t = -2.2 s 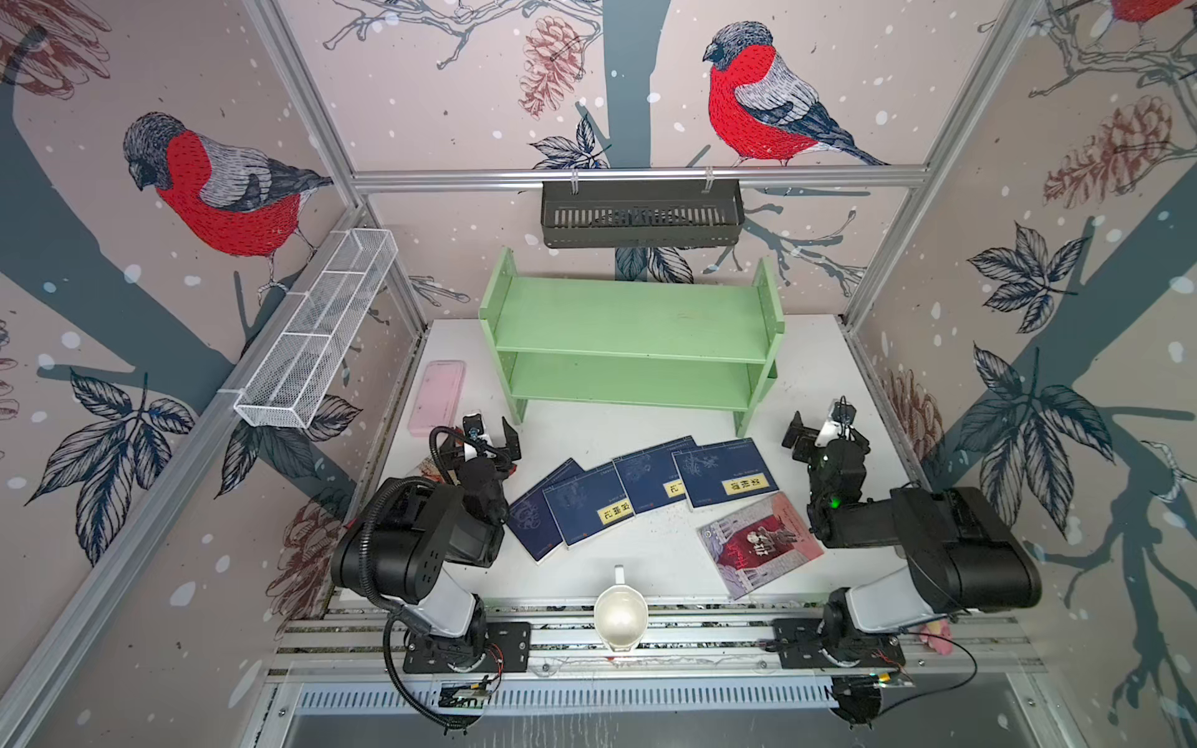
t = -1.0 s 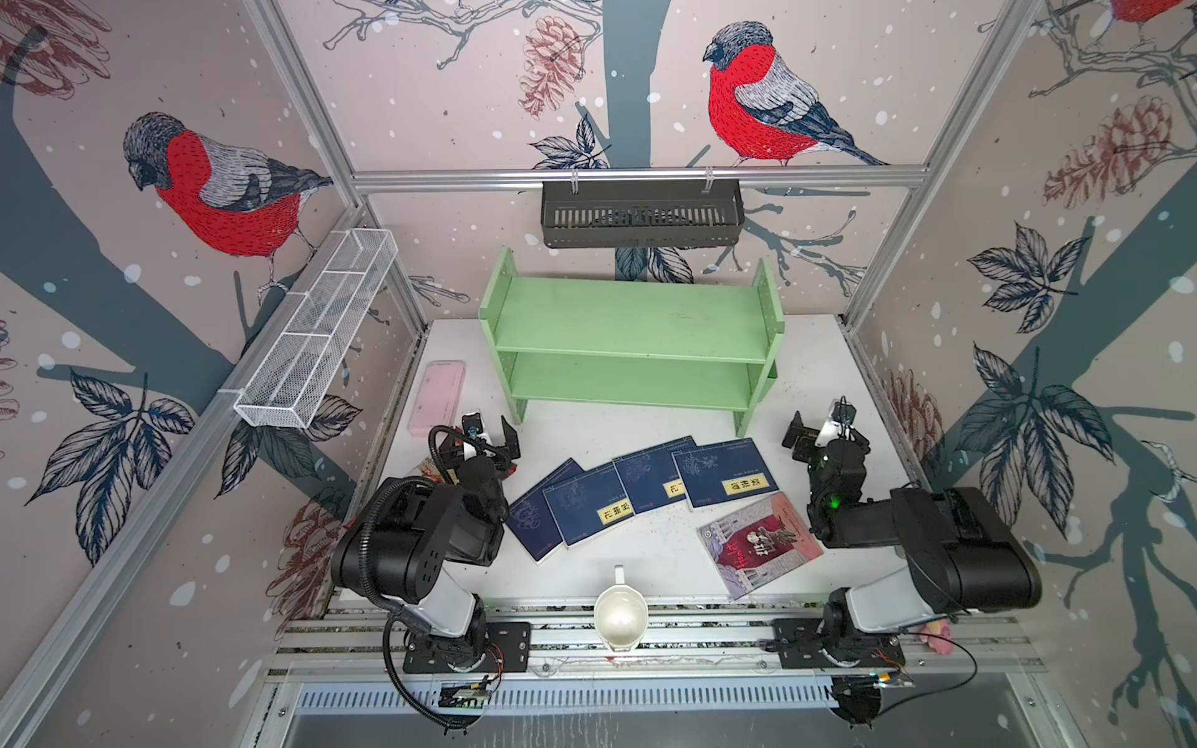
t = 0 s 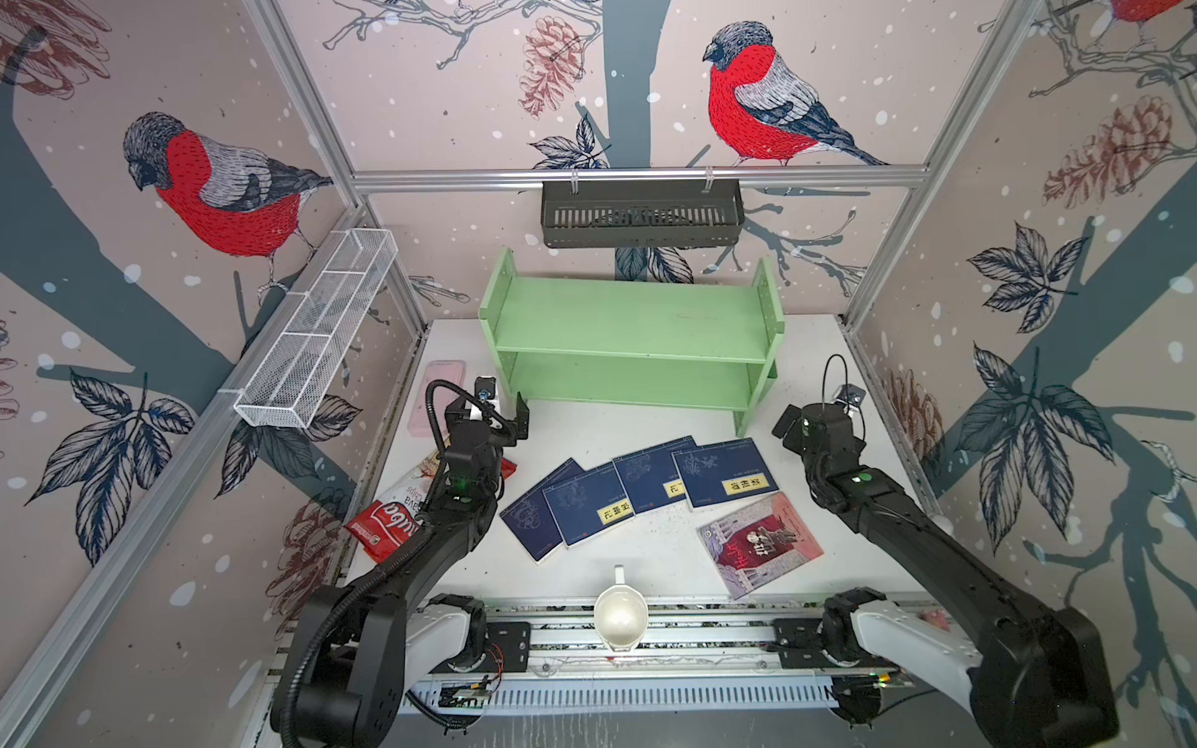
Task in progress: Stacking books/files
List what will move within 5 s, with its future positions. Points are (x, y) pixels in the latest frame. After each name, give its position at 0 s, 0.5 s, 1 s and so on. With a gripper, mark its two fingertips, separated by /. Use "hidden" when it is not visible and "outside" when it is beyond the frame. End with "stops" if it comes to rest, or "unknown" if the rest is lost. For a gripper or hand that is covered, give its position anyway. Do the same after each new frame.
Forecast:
robot's left gripper: (468, 393)/(517, 394) (519, 394)/(558, 409) (540, 401)/(576, 418) (545, 397)/(580, 414) (549, 399)/(584, 415) (549, 401)/(584, 416) (556, 409)/(590, 426) (614, 433)/(641, 452) (660, 462)/(685, 474) (679, 502)/(703, 511) (684, 528)/(709, 535)
robot's right gripper: (790, 410)/(837, 434) (746, 453)/(791, 473) (731, 521)/(775, 546) (730, 559)/(775, 588) (722, 565)/(762, 599) (713, 549)/(744, 581) (720, 530)/(751, 562) (759, 515)/(797, 549) (769, 522)/(807, 560) (781, 520)/(821, 559) (791, 518)/(830, 557)

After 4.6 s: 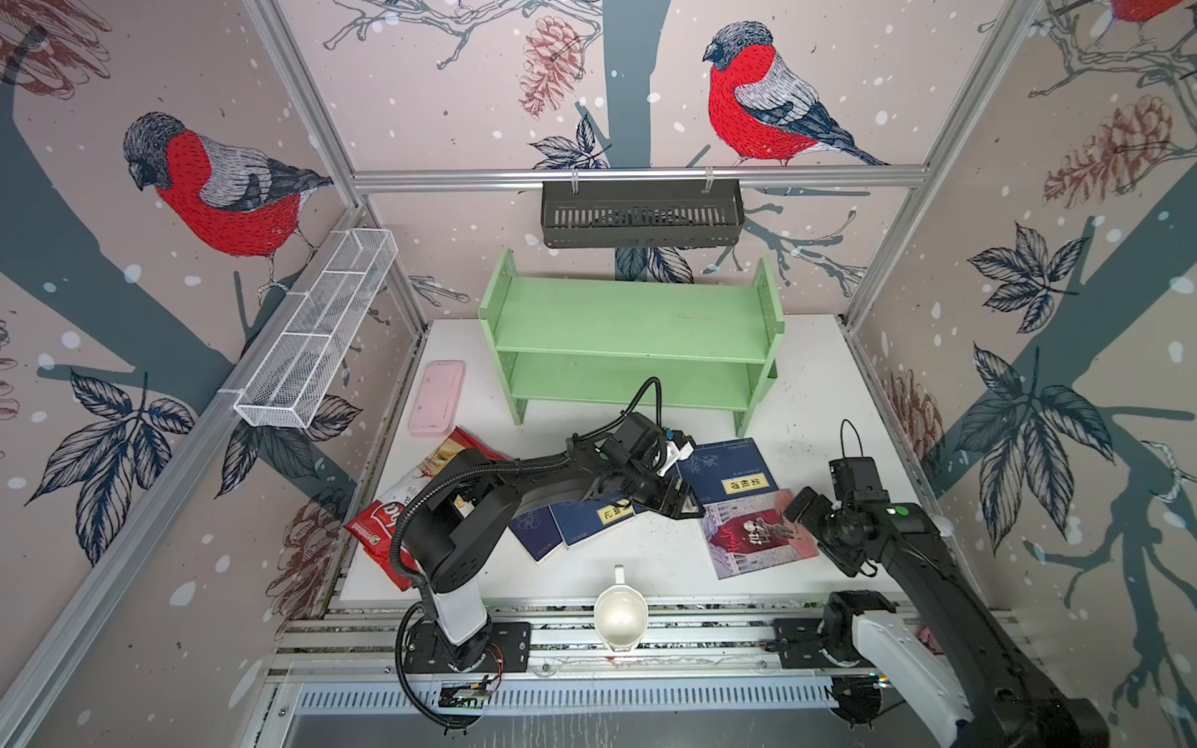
pink and red illustrated book: (756, 533) (757, 533) (750, 531) (738, 530) (733, 529) (730, 530) (729, 531) (734, 532) (738, 533) (736, 527) (734, 521)
robot's left gripper: (679, 507)/(704, 515) (686, 531)/(710, 537) (693, 524)/(719, 531) (677, 511)/(704, 519) (681, 523)/(706, 530) (671, 522)/(693, 528) (674, 521)/(696, 527) (683, 524)/(704, 529) (677, 522)/(700, 527) (686, 496)/(705, 514) (708, 485)/(725, 507)
robot's right gripper: (788, 514)/(828, 552) (790, 515)/(828, 554) (766, 503)/(800, 536) (751, 505)/(786, 535) (751, 508)/(783, 535) (749, 510)/(781, 535) (754, 510)/(786, 539) (748, 544)/(778, 578) (743, 541)/(769, 575) (743, 526)/(762, 559) (750, 521)/(768, 555)

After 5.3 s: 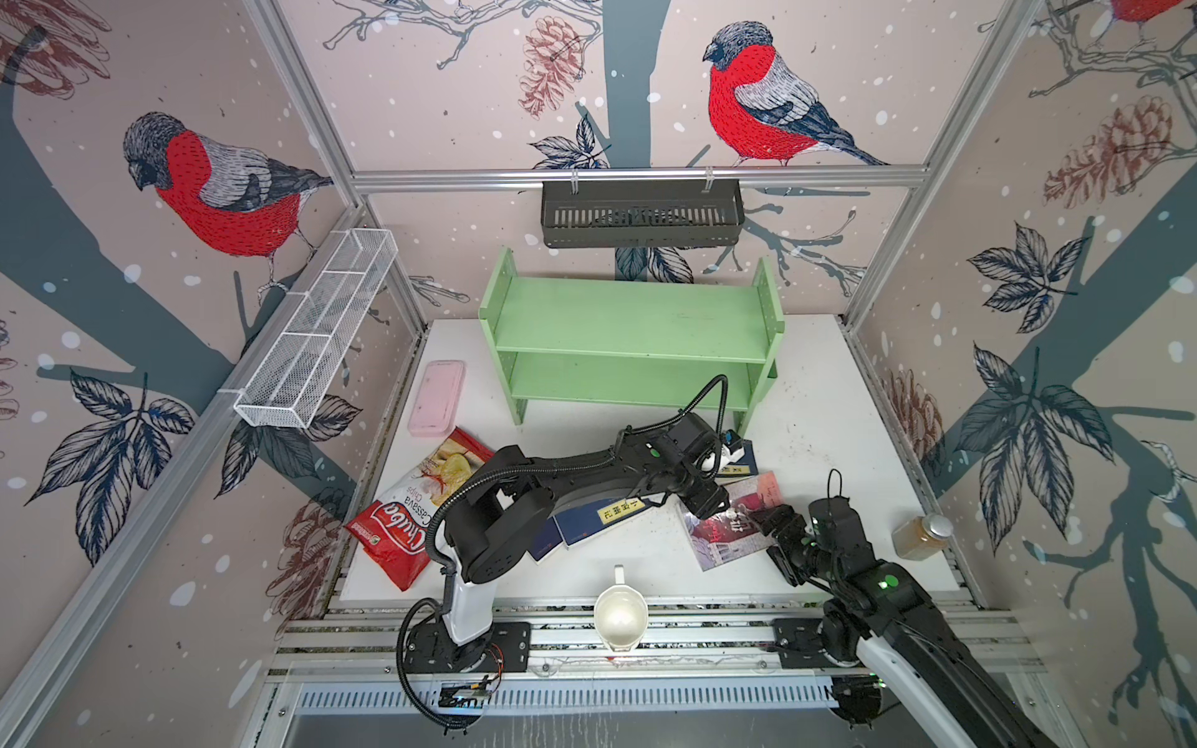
pink and red illustrated book: (735, 520) (736, 520) (738, 520) (740, 517) (743, 511) (748, 503) (746, 505) (744, 503) (744, 505) (746, 512) (750, 500)
robot's left gripper: (709, 486)/(728, 508) (688, 492)/(709, 511) (684, 501)/(701, 514) (696, 511)/(704, 518) (707, 513)/(708, 514) (715, 501)/(717, 502) (719, 505)/(721, 506) (718, 507)/(719, 508) (721, 512)/(722, 512) (722, 520)/(722, 520) (732, 507)/(733, 507)
robot's right gripper: (753, 519)/(770, 553) (754, 518)/(771, 552) (756, 517)/(773, 551) (757, 516)/(774, 550) (761, 514)/(778, 550) (765, 515)/(785, 554) (759, 495)/(773, 529) (760, 494)/(768, 518) (755, 493)/(764, 518) (760, 492)/(772, 521) (765, 473)/(780, 502)

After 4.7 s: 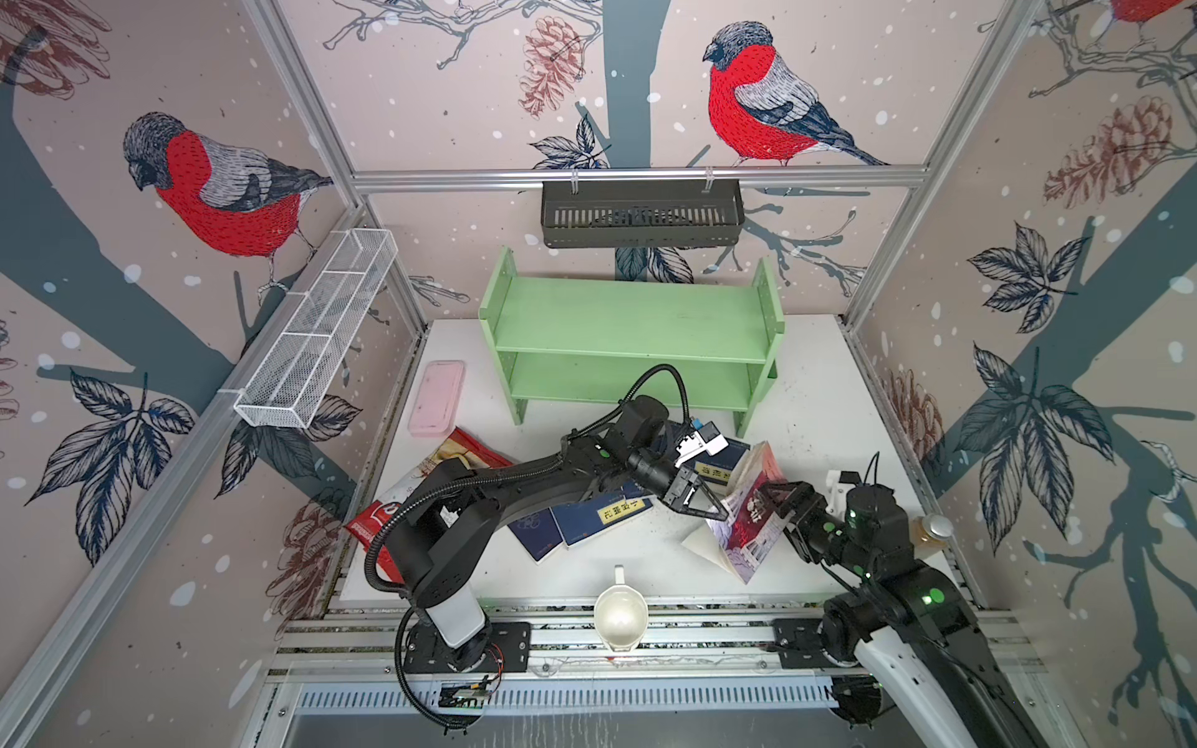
pink and red illustrated book: (748, 511) (751, 493) (752, 482) (747, 475) (749, 469) (753, 463) (757, 449) (752, 434) (736, 427) (731, 423) (726, 424)
robot's left gripper: (726, 517)/(726, 518) (729, 499)/(729, 499) (727, 490)/(727, 490) (720, 480)/(720, 480) (714, 476)/(715, 477) (703, 470)/(710, 473) (655, 421)/(674, 429) (656, 456)/(675, 460) (676, 457)/(691, 456) (685, 449)/(696, 444) (688, 436)/(689, 436)
robot's right gripper: (762, 486)/(776, 516) (763, 471)/(779, 499) (762, 459)/(783, 487) (756, 463)/(767, 483) (759, 460)/(762, 469) (761, 457)/(762, 459) (768, 442)/(769, 444) (761, 430)/(761, 432) (748, 422)/(748, 424) (740, 419)/(740, 421) (736, 424)/(735, 427)

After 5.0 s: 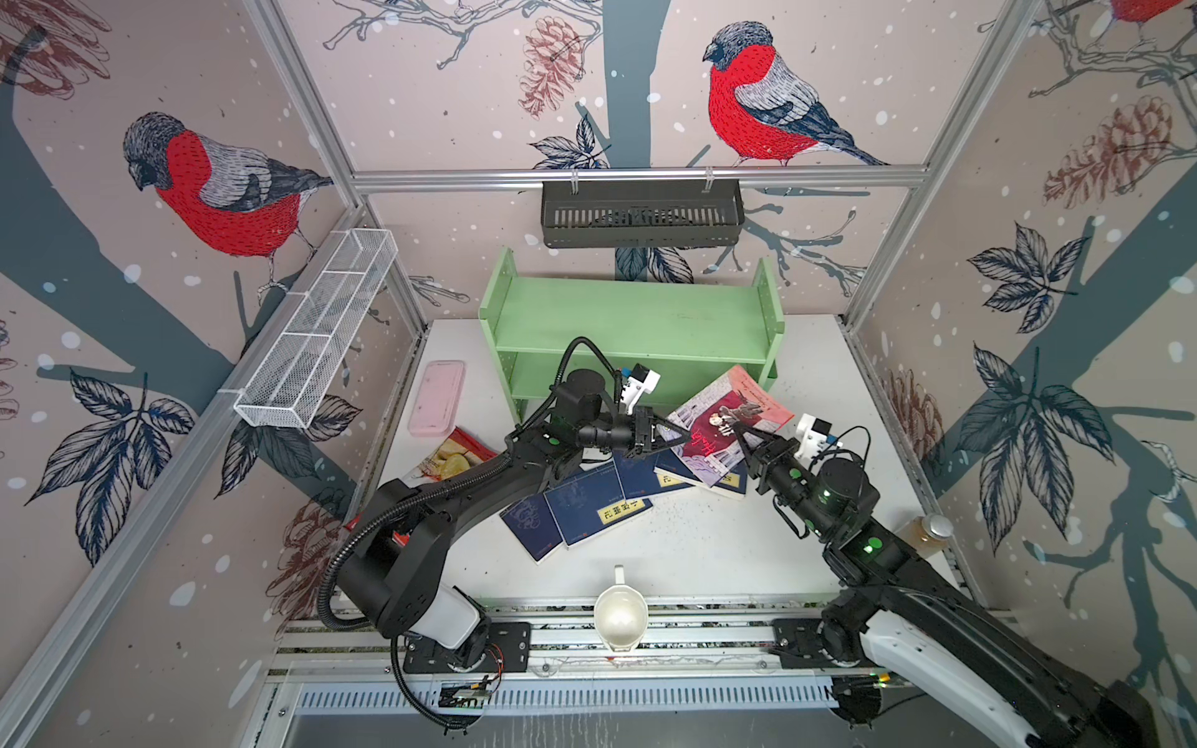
pink and red illustrated book: (726, 424) (698, 417) (690, 431) (684, 437) (683, 439) (681, 434) (664, 420) (648, 405) (632, 390) (615, 387) (605, 387)
robot's left gripper: (688, 436)/(689, 436) (663, 428)/(664, 427) (658, 443)/(659, 443) (641, 436)/(645, 437) (596, 398)/(620, 414) (560, 362)/(593, 375) (548, 344)/(585, 356) (528, 338)/(570, 348) (530, 348)/(569, 355) (540, 400)/(575, 403) (550, 441)/(581, 443)
robot's right gripper: (736, 424)/(735, 427) (730, 418)/(730, 430) (722, 407)/(723, 416) (709, 408)/(709, 409) (716, 419)/(716, 421) (715, 416)/(715, 418) (703, 406)/(703, 408) (679, 393)/(679, 396) (663, 382)/(663, 384) (645, 382)/(645, 384) (637, 378)/(637, 380)

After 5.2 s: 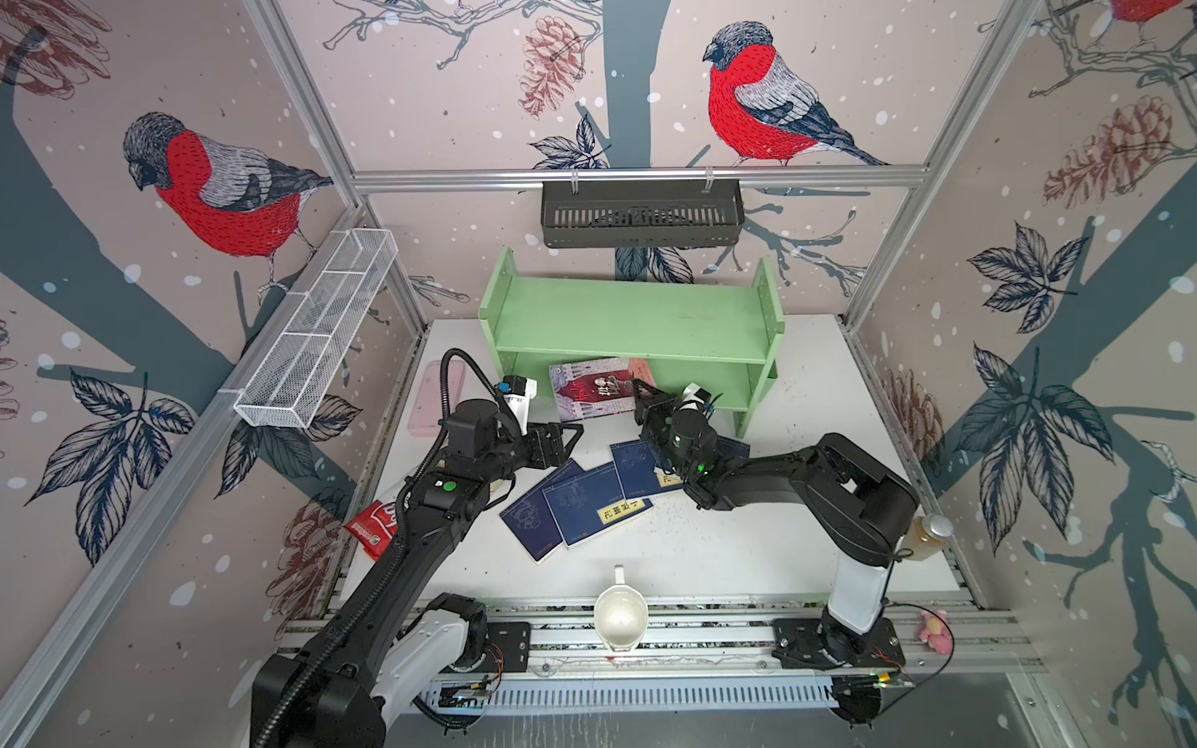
robot's left gripper: (551, 427)/(581, 428) (564, 424)/(578, 422) (575, 416)/(576, 416) (561, 412)/(562, 412) (557, 408)/(558, 407) (555, 406)/(557, 406) (556, 404)/(557, 403) (548, 408)/(554, 405) (540, 407)/(555, 400) (534, 405)/(554, 396) (519, 406)/(536, 408)
robot's right gripper: (635, 380)/(635, 382) (633, 384)/(633, 386) (635, 387)/(634, 390) (628, 385)/(624, 399) (612, 390)/(612, 396) (613, 386)/(615, 401) (619, 410)/(625, 415) (636, 409)/(644, 410) stops

